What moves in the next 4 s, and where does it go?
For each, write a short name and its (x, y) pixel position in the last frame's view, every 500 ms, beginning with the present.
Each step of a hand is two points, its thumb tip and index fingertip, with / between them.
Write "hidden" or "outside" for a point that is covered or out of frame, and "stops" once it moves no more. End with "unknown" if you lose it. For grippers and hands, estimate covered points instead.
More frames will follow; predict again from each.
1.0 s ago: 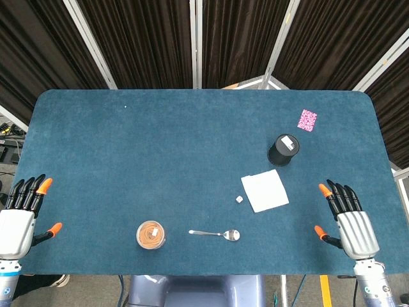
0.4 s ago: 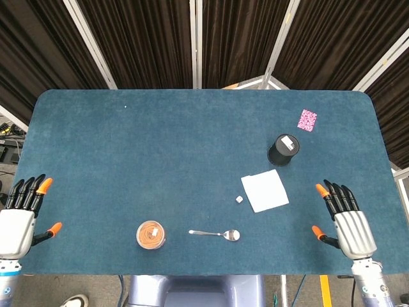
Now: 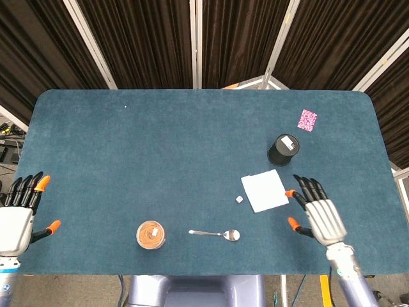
small white die: (239, 200) (239, 200) (239, 200) (239, 200) (239, 200) (239, 199) (236, 189) (224, 184) (210, 196)
right robot hand: (289, 219)/(287, 194) (252, 212)/(246, 191) (238, 209)/(233, 192) (235, 208)/(232, 195) (236, 206)/(234, 196) (239, 203)/(238, 195) (236, 193)/(235, 185) (243, 183)/(239, 169) (256, 187)/(251, 166)

